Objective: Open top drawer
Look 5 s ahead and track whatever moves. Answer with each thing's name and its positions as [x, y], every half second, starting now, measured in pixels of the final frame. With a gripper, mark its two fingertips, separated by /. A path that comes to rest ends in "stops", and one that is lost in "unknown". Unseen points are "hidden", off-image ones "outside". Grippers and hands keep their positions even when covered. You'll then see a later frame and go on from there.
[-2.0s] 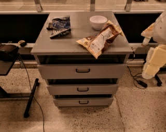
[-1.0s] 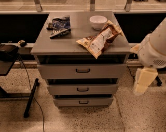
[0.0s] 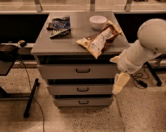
grey top drawer: [82, 68] [82, 68] [82, 68] [82, 68] [82, 68] [82, 68] [82, 69] [82, 72] [82, 75] [82, 76] [82, 76]
robot gripper: [110, 60]/[115, 93] [107, 60]/[111, 90] [104, 59]/[108, 88] [103, 59]/[106, 86] [105, 59]/[110, 84] [105, 63]/[109, 83] [105, 65]/[111, 86] [106, 70]/[112, 95] [105, 75]/[112, 99] [105, 78]/[112, 99] [105, 75]/[113, 99]

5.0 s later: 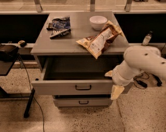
grey top drawer: [82, 76] [82, 76] [82, 76] [82, 76] [82, 76] [82, 76] [82, 76] [83, 78] [83, 80] [83, 84] [83, 86]
robot gripper: [105, 75]/[113, 99] [105, 70]/[108, 82] [105, 63]/[105, 64] [104, 65]/[105, 66] [104, 66]/[105, 67] [100, 74]/[101, 75] [96, 79]/[98, 80] [96, 82]/[98, 83] [97, 86]/[99, 87] [100, 91]/[101, 92] [103, 93]/[104, 95]

